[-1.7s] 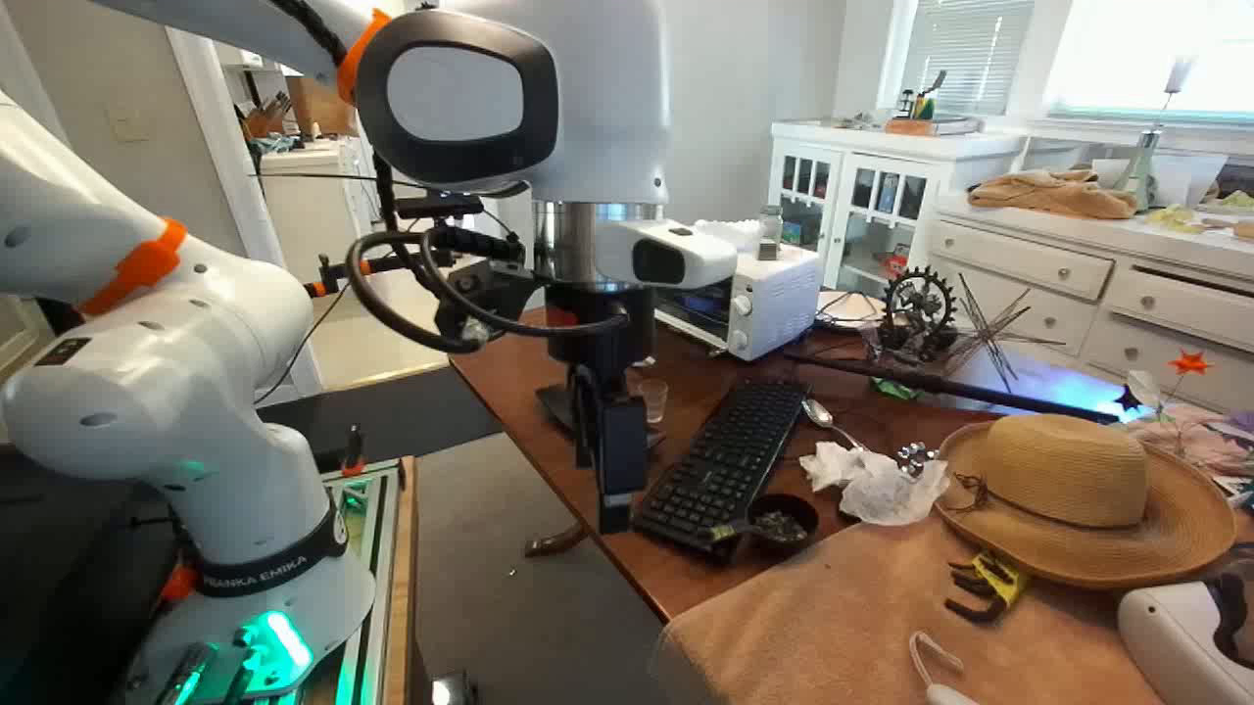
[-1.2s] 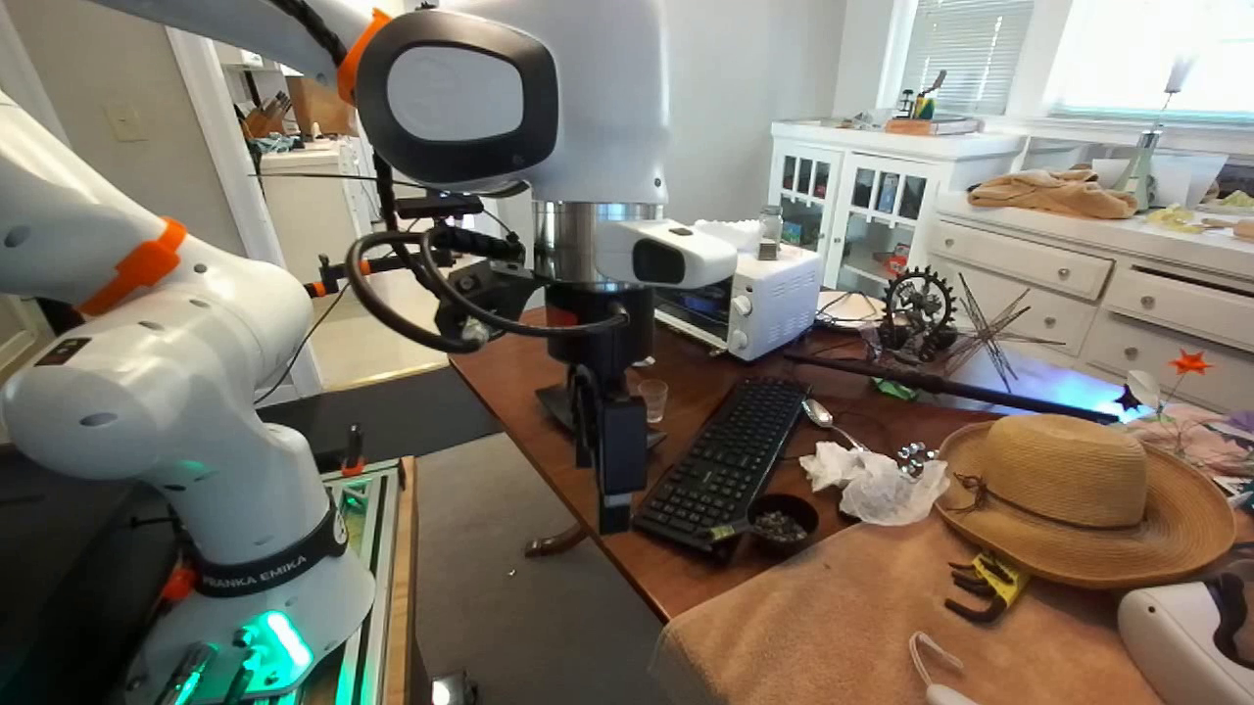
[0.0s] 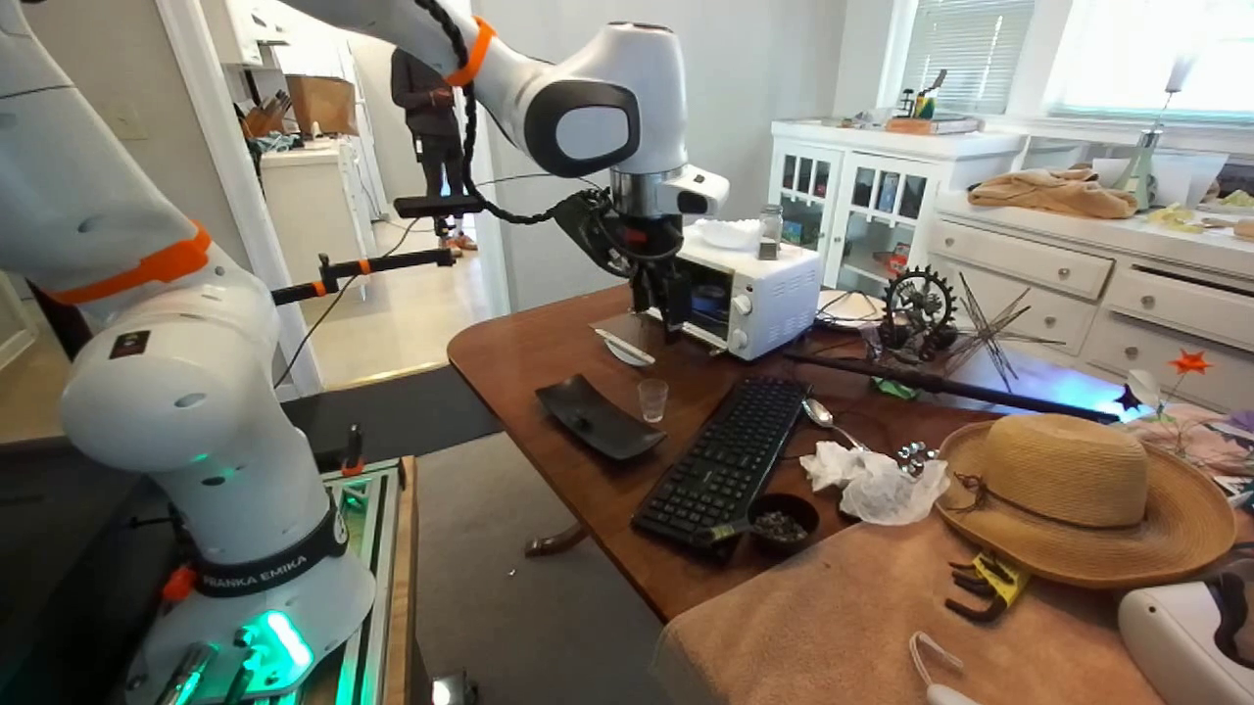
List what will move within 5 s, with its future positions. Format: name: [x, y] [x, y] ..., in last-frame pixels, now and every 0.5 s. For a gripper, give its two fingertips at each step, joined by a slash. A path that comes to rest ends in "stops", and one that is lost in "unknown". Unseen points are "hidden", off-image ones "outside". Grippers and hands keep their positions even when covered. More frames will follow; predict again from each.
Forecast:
gripper: [672, 344]/[643, 315] [684, 326]/[648, 302] [684, 323]/[657, 293] [662, 316]/[637, 288] [660, 320]/[635, 294] [663, 321]/[637, 296] [661, 355]/[625, 337] [668, 329]/[630, 321] [673, 323]/[636, 314] [689, 315]/[655, 305] [687, 326]/[655, 315]

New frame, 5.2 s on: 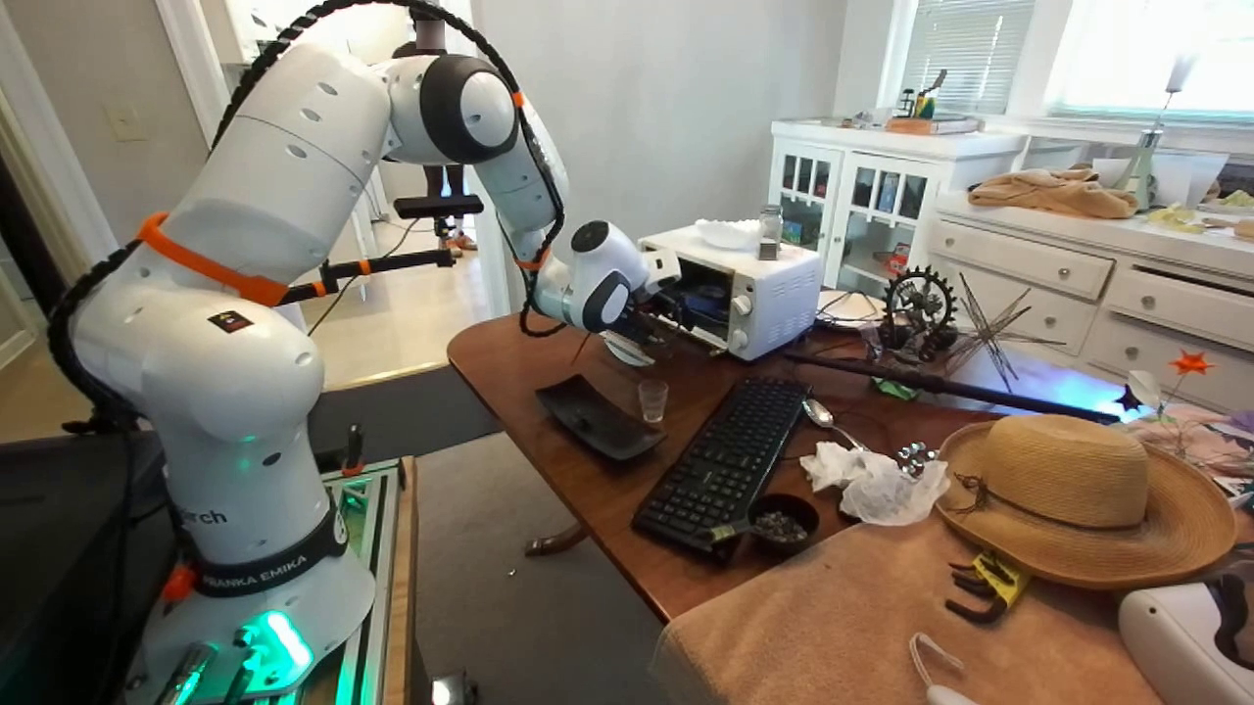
gripper: [690, 326]/[659, 314] [715, 316]/[684, 304] [718, 319]/[690, 309] [720, 320]/[691, 311] [723, 307]/[693, 300] [726, 307]/[696, 298] [726, 309]/[698, 296] [727, 308]/[700, 293] [721, 309]/[697, 293] [717, 315]/[694, 299] [721, 320]/[696, 307]

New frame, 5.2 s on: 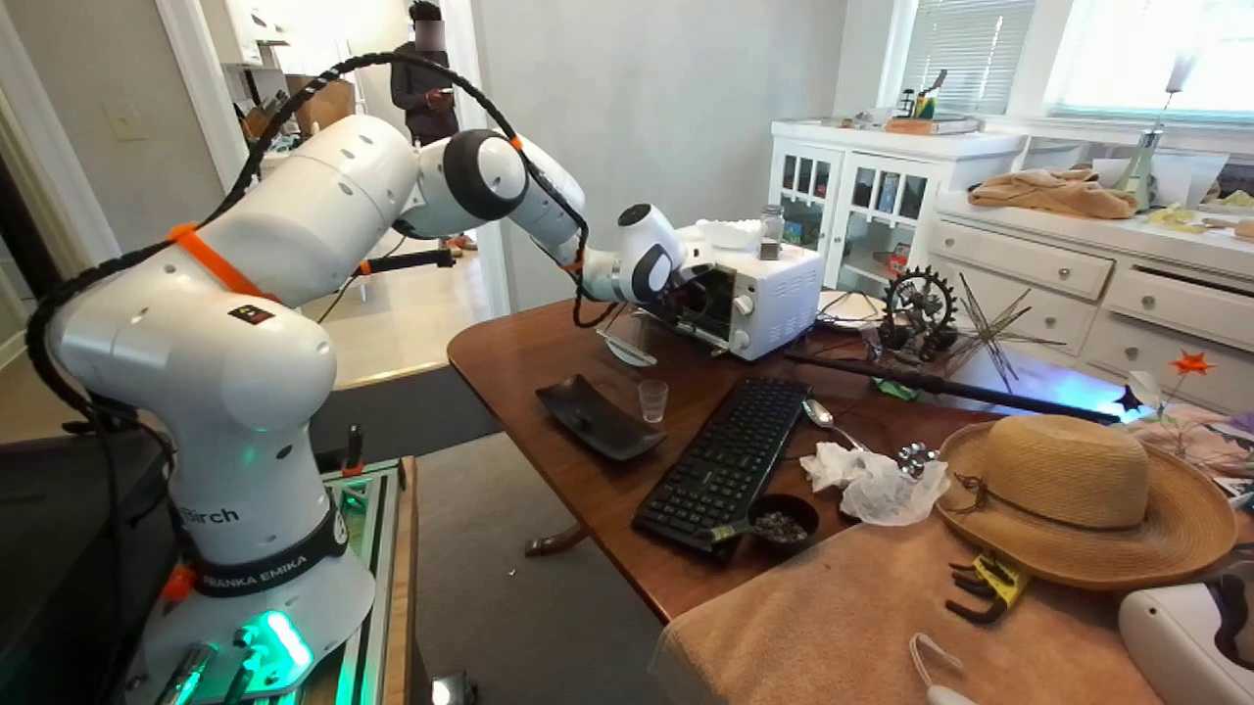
white toaster oven: [729, 296] [729, 296] [729, 296] [726, 296] [710, 297] [698, 298] [699, 298] [697, 297] [688, 295] [678, 293] [675, 294]
wire oven rack: [701, 313] [701, 313] [701, 313] [697, 315] [682, 317] [670, 319] [670, 319] [667, 319] [659, 317] [651, 315] [647, 318]
glass shaker: [770, 233] [770, 233] [770, 233] [767, 233] [751, 234] [739, 235] [741, 235] [739, 234] [730, 233] [721, 231] [718, 232]
white scalloped dish: [731, 233] [731, 233] [731, 233] [728, 233] [712, 234] [700, 235] [701, 235] [699, 234] [691, 233] [682, 233] [679, 233]
gripper: [723, 323]/[698, 311] [719, 321]/[701, 312] [718, 321]/[699, 313] [704, 327]/[685, 318] [677, 333]/[657, 321] [669, 333]/[650, 319] [675, 326]/[656, 313] [672, 328]/[652, 315] [657, 330]/[638, 316] [643, 328]/[623, 315] [639, 333]/[621, 318]

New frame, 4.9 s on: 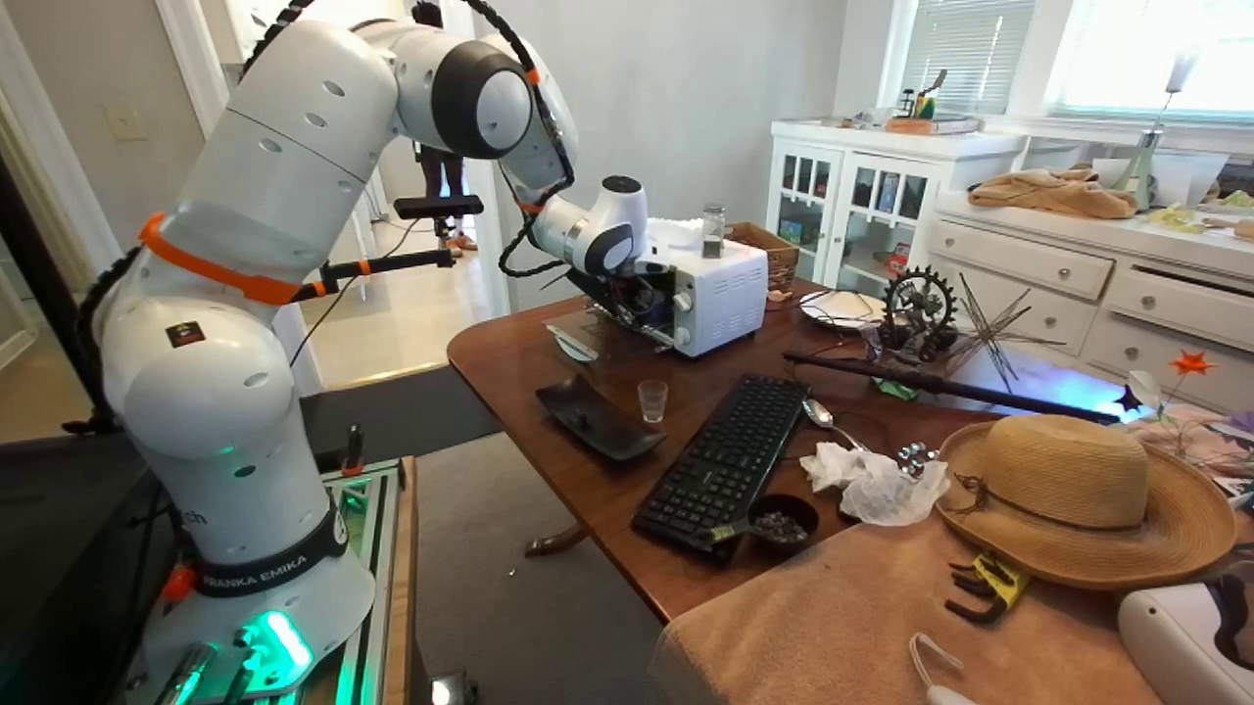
gripper: [636, 331]/[617, 317] [663, 335]/[645, 320] [681, 333]/[662, 319] [635, 323]/[612, 311] [622, 323]/[597, 313] [635, 324]/[602, 311] [646, 337]/[616, 329] [650, 335]/[621, 329] [650, 340]/[626, 335] [649, 341]/[628, 337] [638, 345]/[618, 340]

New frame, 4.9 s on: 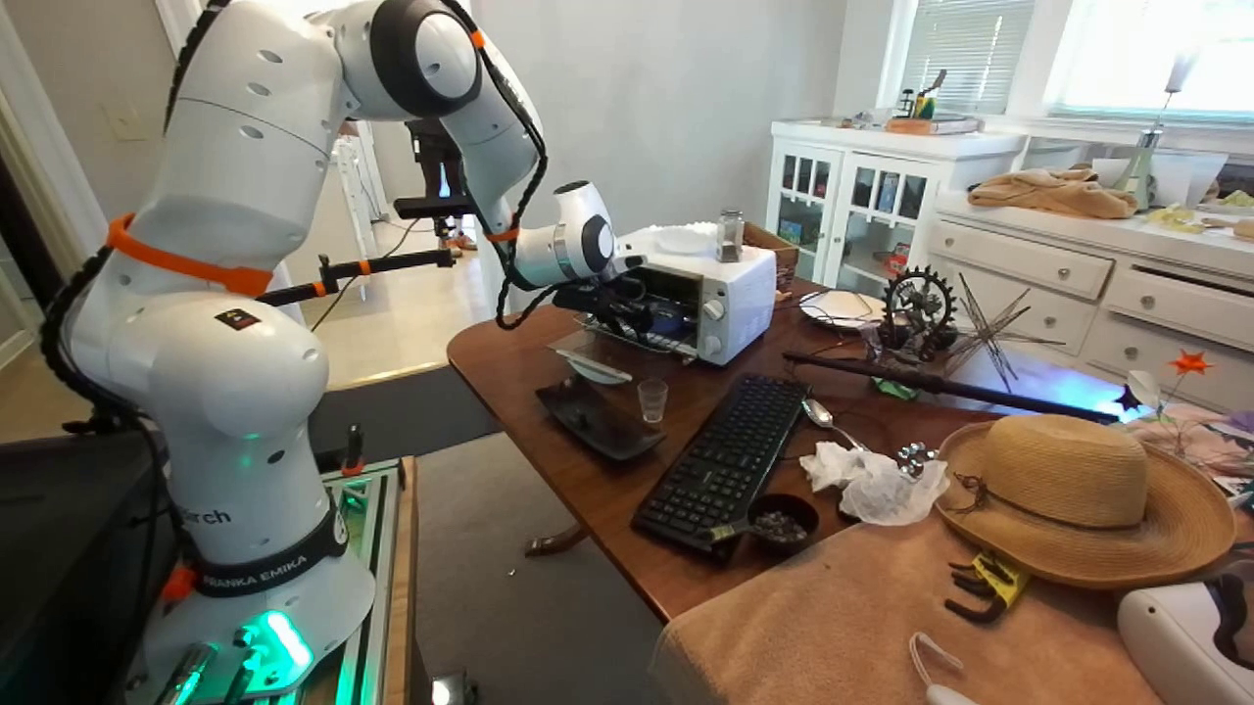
wire oven rack: [652, 325] [637, 332] [621, 340] [610, 348] [613, 351] [612, 343] [600, 345] [578, 352] [590, 354] [611, 358] [624, 367]
blue tape roll: [662, 317] [644, 324] [626, 330] [614, 342] [615, 346] [615, 338] [603, 340] [581, 349] [593, 351] [613, 354] [626, 363]
gripper: [644, 342]/[623, 338] [622, 350]/[602, 345] [604, 358]/[585, 350] [586, 366]/[570, 355] [590, 366]/[577, 356] [589, 360]/[578, 349] [573, 363]/[569, 350] [540, 373]/[540, 359] [549, 377]/[545, 361] [581, 377]/[577, 361] [593, 382]/[591, 365]

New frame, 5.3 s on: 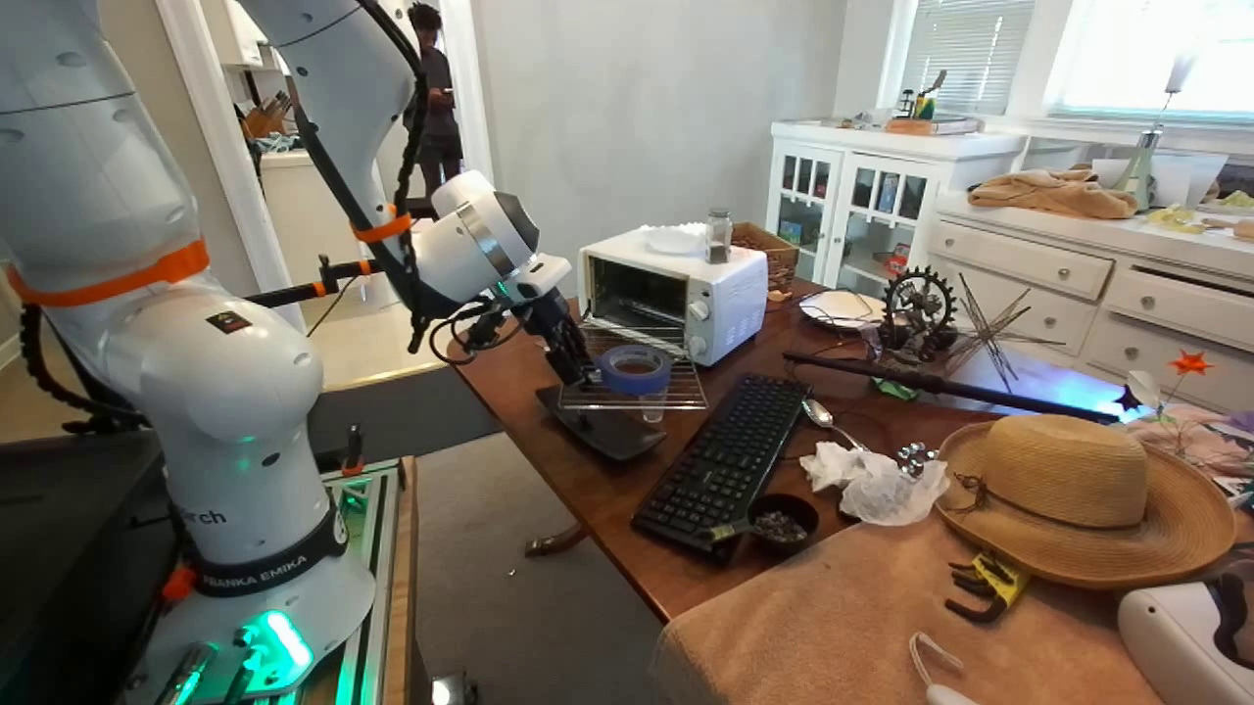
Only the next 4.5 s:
wire oven rack: [633, 372] [641, 375] [649, 378] [653, 380] [656, 382] [662, 383] [669, 390] [690, 432] [710, 452] [713, 453]
blue tape roll: [635, 368] [643, 371] [651, 375] [656, 378] [660, 382] [666, 383] [672, 390] [685, 433] [706, 458] [713, 459]
gripper: [592, 390]/[592, 373] [596, 404]/[599, 387] [613, 397]/[615, 381] [616, 412]/[625, 392] [619, 401]/[623, 380] [626, 387]/[626, 368] [631, 404]/[636, 383] [641, 437]/[657, 412] [662, 462]/[680, 436] [666, 459]/[682, 434]

